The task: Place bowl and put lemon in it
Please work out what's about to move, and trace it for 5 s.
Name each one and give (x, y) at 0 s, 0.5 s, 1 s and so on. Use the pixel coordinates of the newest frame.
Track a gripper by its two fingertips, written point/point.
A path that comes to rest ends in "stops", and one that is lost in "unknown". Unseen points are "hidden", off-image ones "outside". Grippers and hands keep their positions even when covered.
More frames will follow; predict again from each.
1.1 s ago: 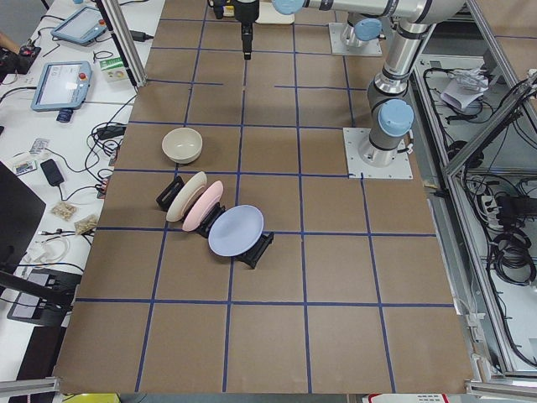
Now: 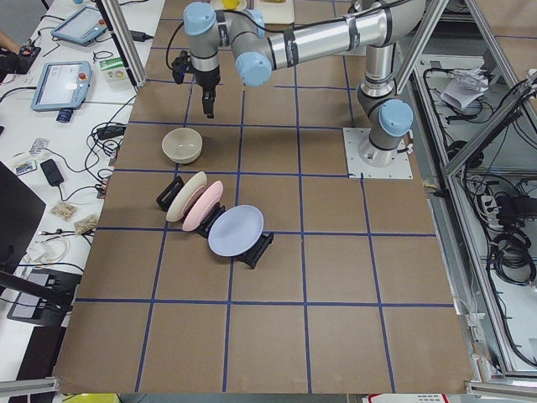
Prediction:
cream bowl: (182, 145) (182, 145) (182, 145) (182, 145) (183, 143) (195, 128) (212, 105) (229, 83) (236, 78) (240, 77) (240, 76)
right gripper: (210, 118)/(210, 112) (191, 153)/(192, 145) (185, 163)/(185, 155) (181, 167)/(181, 160) (181, 163)/(182, 158) (193, 146)/(194, 143) (212, 121)/(212, 118) (231, 96)/(231, 93) (237, 92)/(237, 88) stops

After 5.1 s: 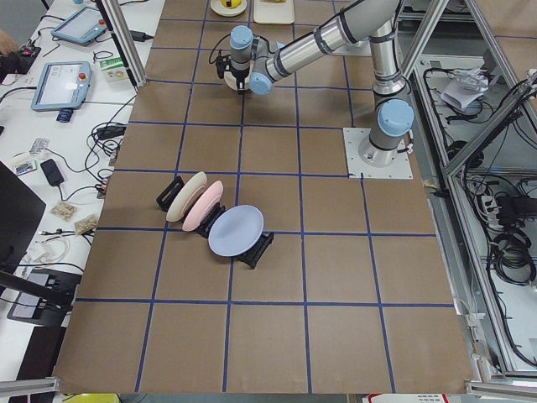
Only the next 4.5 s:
yellow lemon: (230, 1) (231, 20) (232, 39) (234, 56) (235, 66) (237, 73) (239, 76) stops
right gripper: (241, 94)/(241, 87) (244, 86)/(244, 79) (248, 77)/(248, 71) (250, 70)/(250, 64) (249, 66)/(249, 60) stops
left gripper: (228, 6)/(229, 0) (229, 25)/(230, 18) (231, 44)/(232, 36) (232, 62)/(233, 52) (234, 73)/(234, 63) (235, 79)/(236, 69) (237, 82)/(237, 72) (235, 78)/(236, 67) (232, 55)/(233, 47) outside

